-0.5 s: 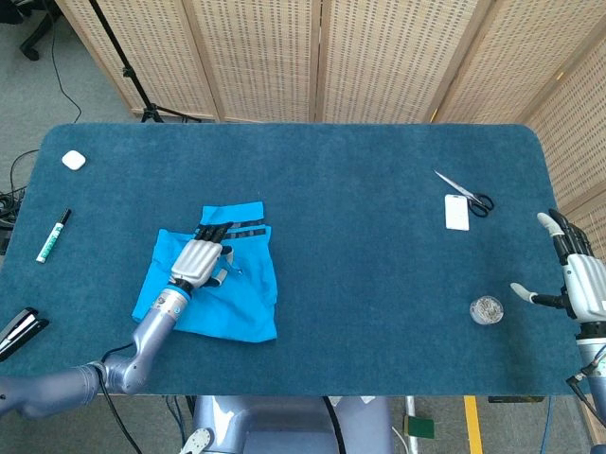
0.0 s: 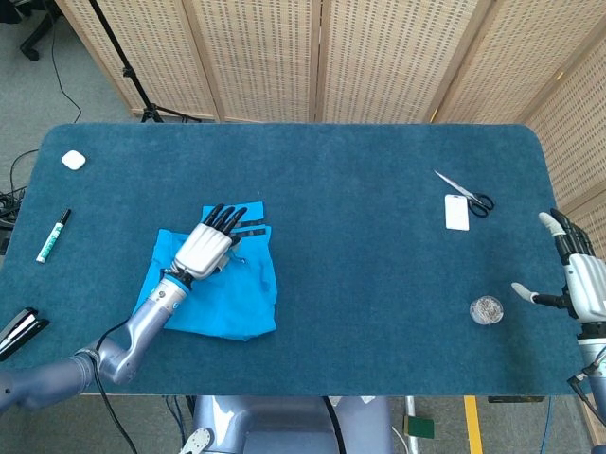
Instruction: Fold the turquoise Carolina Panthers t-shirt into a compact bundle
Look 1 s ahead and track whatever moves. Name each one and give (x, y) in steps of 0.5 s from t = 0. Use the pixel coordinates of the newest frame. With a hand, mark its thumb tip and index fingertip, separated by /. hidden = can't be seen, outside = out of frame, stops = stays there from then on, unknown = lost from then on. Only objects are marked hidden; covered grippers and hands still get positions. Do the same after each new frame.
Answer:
left robot hand: (227, 260)/(233, 253) (244, 253)/(251, 248) (253, 257)/(276, 233)

